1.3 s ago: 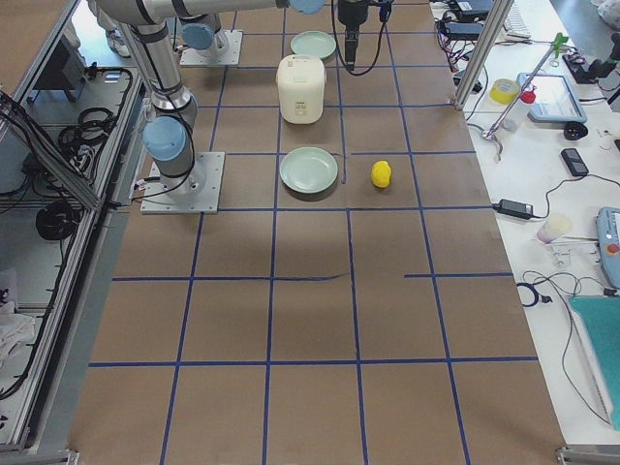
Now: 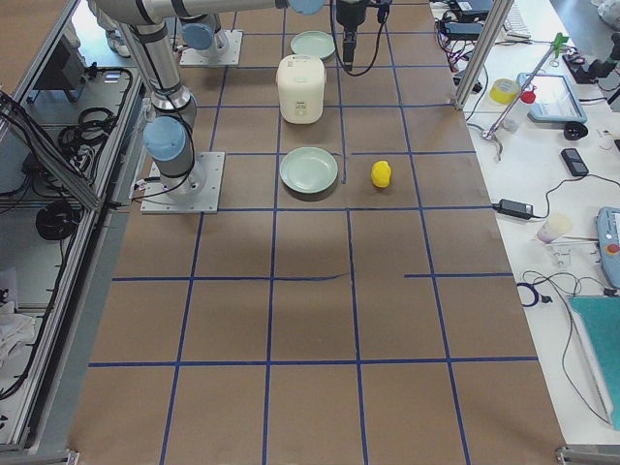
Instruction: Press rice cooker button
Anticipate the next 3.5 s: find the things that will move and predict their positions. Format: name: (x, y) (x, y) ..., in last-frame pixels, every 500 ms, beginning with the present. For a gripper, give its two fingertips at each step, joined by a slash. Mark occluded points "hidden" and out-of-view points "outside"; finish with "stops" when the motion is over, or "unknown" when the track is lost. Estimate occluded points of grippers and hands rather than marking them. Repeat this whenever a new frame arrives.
cream rice cooker lid: (301, 71) (301, 71) (301, 71) (301, 71) (301, 71) (301, 57) (301, 38) (301, 36)
black robot gripper: (348, 70)/(348, 68) (334, 70)/(334, 68) (319, 70)/(319, 68) (311, 73)/(311, 71) (306, 79)/(306, 77) (320, 76)/(320, 74) (342, 71)/(342, 69) (353, 73)/(353, 71)

